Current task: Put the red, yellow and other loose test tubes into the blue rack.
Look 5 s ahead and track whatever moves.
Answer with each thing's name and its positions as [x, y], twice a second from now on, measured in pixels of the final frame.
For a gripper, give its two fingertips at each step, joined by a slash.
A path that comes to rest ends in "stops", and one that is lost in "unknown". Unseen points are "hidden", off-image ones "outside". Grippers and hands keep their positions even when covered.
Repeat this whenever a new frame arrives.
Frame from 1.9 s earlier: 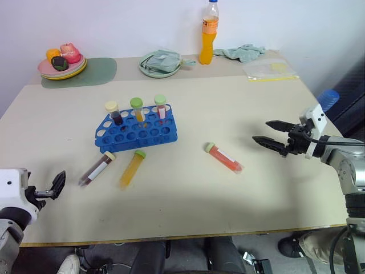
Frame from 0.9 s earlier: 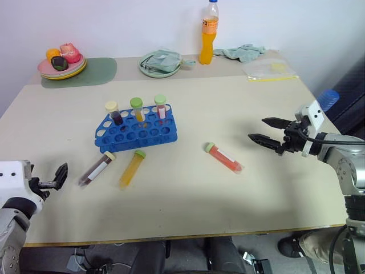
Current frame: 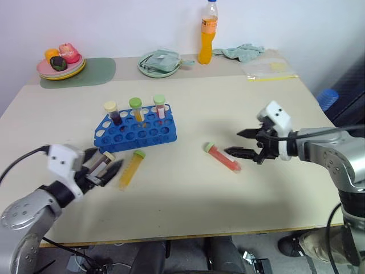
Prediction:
red test tube with light green cap: [224, 158] [224, 158] [221, 158] [185, 123] [167, 110] [162, 114] [158, 118] [162, 123] stops
yellow test tube with green cap: [132, 170] [132, 170] [130, 170] [129, 170] [129, 170] [129, 170] [129, 170] [129, 170] [127, 168] [128, 163] [123, 144]
left gripper: [99, 148]/[124, 159] [150, 167]/[166, 189] [161, 172]/[176, 198] [127, 162]/[148, 177] [108, 156]/[132, 166] [105, 155]/[129, 164] [103, 155]/[127, 162] [105, 142]/[135, 146] [115, 152]/[140, 157] [119, 155]/[136, 160] [116, 144]/[127, 148]
right gripper: [237, 134]/[224, 150] [227, 138]/[211, 156] [223, 145]/[213, 156] [190, 116]/[180, 124] [172, 102]/[161, 108] [166, 108]/[157, 113] [162, 112]/[153, 117] [174, 101]/[156, 118] [179, 113]/[165, 136] [178, 134]/[171, 162] [179, 151]/[176, 182]

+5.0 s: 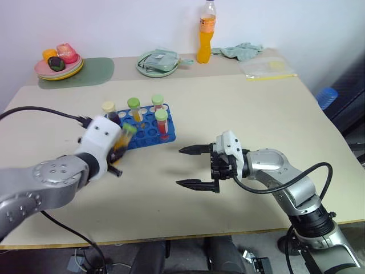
yellow test tube with green cap: [123, 144] [129, 135] [136, 125] [142, 117] [142, 125] [141, 127] stops
dark brown test tube with cream cap: hidden hidden hidden [99, 168] [99, 168] [97, 169] [95, 170] [93, 175] [91, 135] [99, 121] [112, 124]
left gripper: [116, 144]/[127, 148] [123, 135]/[134, 137] [130, 125]/[141, 127] [137, 118]/[147, 118] [110, 104]/[136, 105] [84, 125]/[113, 132] [85, 149]/[110, 164] [93, 164]/[106, 173] [86, 126]/[100, 129] [90, 113]/[105, 111] [104, 115]/[117, 113]
right gripper: [179, 151]/[176, 182] [180, 148]/[175, 177] [182, 145]/[174, 171] [183, 142]/[174, 167] [182, 142]/[173, 166] [179, 144]/[170, 169] [176, 144]/[167, 170] stops

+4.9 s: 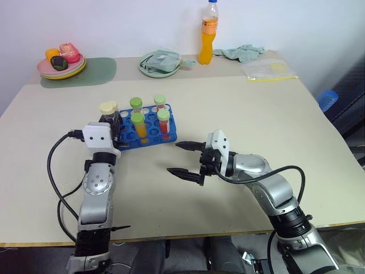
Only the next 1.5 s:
dark brown test tube with cream cap: [112, 124] [114, 125] [112, 125] [115, 134]
left gripper: [104, 115]/[117, 112] [106, 116]/[119, 116] [104, 116]/[117, 114] [102, 128]/[127, 126]

